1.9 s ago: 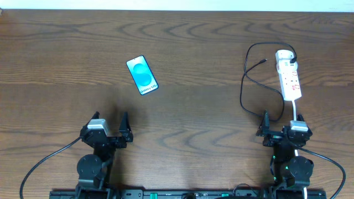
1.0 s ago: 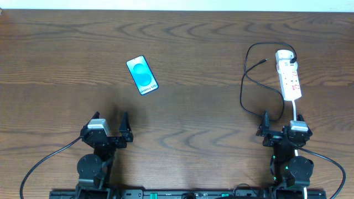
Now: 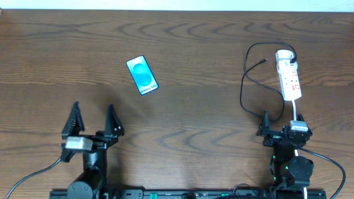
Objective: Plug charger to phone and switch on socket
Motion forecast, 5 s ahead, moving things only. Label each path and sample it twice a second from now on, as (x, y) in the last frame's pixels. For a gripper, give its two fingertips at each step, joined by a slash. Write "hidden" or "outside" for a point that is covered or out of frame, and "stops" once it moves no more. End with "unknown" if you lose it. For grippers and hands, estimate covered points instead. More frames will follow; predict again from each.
robot's left gripper: (77, 104)/(108, 105) (52, 104)/(91, 103) (35, 49)/(82, 47) outside (105, 26)/(131, 19) (112, 47)/(136, 40) (118, 59)/(139, 48) (133, 73)/(155, 65) (126, 76)/(148, 66) (129, 77)/(150, 67) (130, 75)/(151, 65)

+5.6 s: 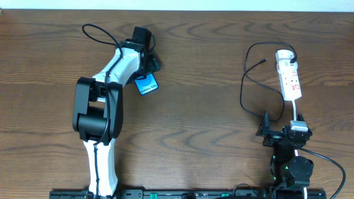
blue-screen smartphone: (142, 75) (142, 76) (142, 80) (145, 89) (158, 91) (181, 87) (187, 84) stops
robot's left gripper: (131, 78)/(152, 69) (132, 80)/(151, 71) (134, 84)/(151, 77) (137, 93)/(153, 86) (153, 94)/(168, 84) (178, 92)/(189, 77) (184, 90)/(192, 74) stops
robot's right gripper: (266, 111)/(297, 114) (266, 111)/(297, 114) (266, 111)/(297, 114) (266, 111)/(297, 114) (266, 111)/(297, 114) (266, 111)/(297, 114) (266, 111)/(297, 114) (266, 111)/(297, 114) (246, 115)/(258, 115) (248, 110)/(265, 111) (236, 83)/(255, 86)

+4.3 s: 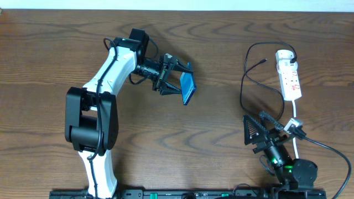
blue-screen smartphone: (188, 84) (188, 84) (188, 84) (188, 84) (187, 84) (192, 80) (199, 74) (203, 73) (203, 74) (201, 77) (193, 83)
robot's left gripper: (184, 90)/(192, 73) (184, 90)/(192, 73) (184, 90)/(192, 73) (184, 90)/(192, 73) (184, 90)/(192, 73) (184, 90)/(192, 73) (161, 76)/(168, 52) (98, 120)/(127, 115) (110, 119)/(129, 108) (153, 95)/(156, 82) (170, 93)/(171, 77)
robot's right gripper: (246, 116)/(260, 113) (245, 91)/(264, 95) (214, 84)/(235, 86) (187, 90)/(211, 96) (184, 86)/(196, 90) (189, 88)/(189, 88) (214, 77)/(214, 77) (214, 71)/(214, 71) (211, 82)/(211, 82) (210, 83)/(210, 83) (203, 88)/(203, 88)

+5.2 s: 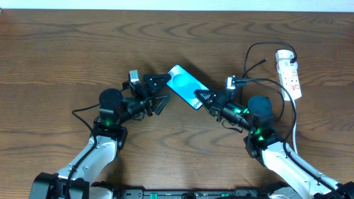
blue-screen smartphone: (188, 87) (188, 87) (189, 86) (187, 88) (185, 91) (180, 92) (179, 93) (178, 97) (169, 84) (182, 79) (192, 83)
robot's left gripper: (170, 93)/(170, 76) (179, 92)/(178, 78) (183, 91)/(182, 78) (181, 88)/(180, 76) (181, 88)/(181, 79) (184, 88)/(184, 83) (184, 87)/(184, 86) (182, 93)/(182, 92) (168, 84)/(168, 83) (186, 65)/(186, 64) (197, 83)/(198, 82)
robot's right gripper: (195, 93)/(195, 93) (196, 93)/(196, 93) (197, 92)/(197, 92) (195, 94)/(195, 94) (192, 97)/(192, 97) (188, 99)/(188, 99) (188, 99)/(188, 99) (182, 106)/(184, 110) (189, 107)/(195, 105) (212, 105)/(223, 105) (237, 91)/(252, 94)

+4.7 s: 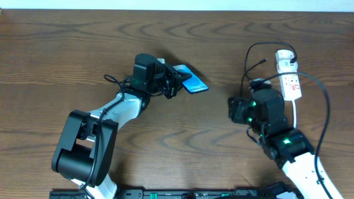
blue-screen smartphone: (189, 79) (193, 86) (195, 89) (195, 89) (195, 89) (195, 89) (195, 88) (196, 82) (197, 76) (197, 71) (197, 68)
black charging cable: (264, 81) (264, 81) (264, 81) (260, 85) (257, 88) (257, 88) (258, 89) (258, 94) (258, 99) (257, 101) (255, 101)
robot's left gripper: (191, 76)/(191, 75) (199, 86)/(199, 85) (199, 87)/(200, 86) (199, 87)/(200, 86) (199, 87)/(200, 86) (199, 87)/(200, 86) (199, 87)/(200, 86) (199, 87)/(200, 87) (203, 75)/(203, 75) (201, 61)/(202, 61) (201, 58)/(202, 57)
robot's right gripper: (230, 99)/(245, 101) (234, 88)/(251, 92) (237, 82)/(250, 87) (231, 94)/(231, 94) (216, 89)/(233, 91) (230, 84)/(239, 87) (229, 84)/(229, 84) (209, 95)/(209, 95) (229, 105)/(229, 105) (216, 125)/(216, 125) (207, 114)/(207, 114)

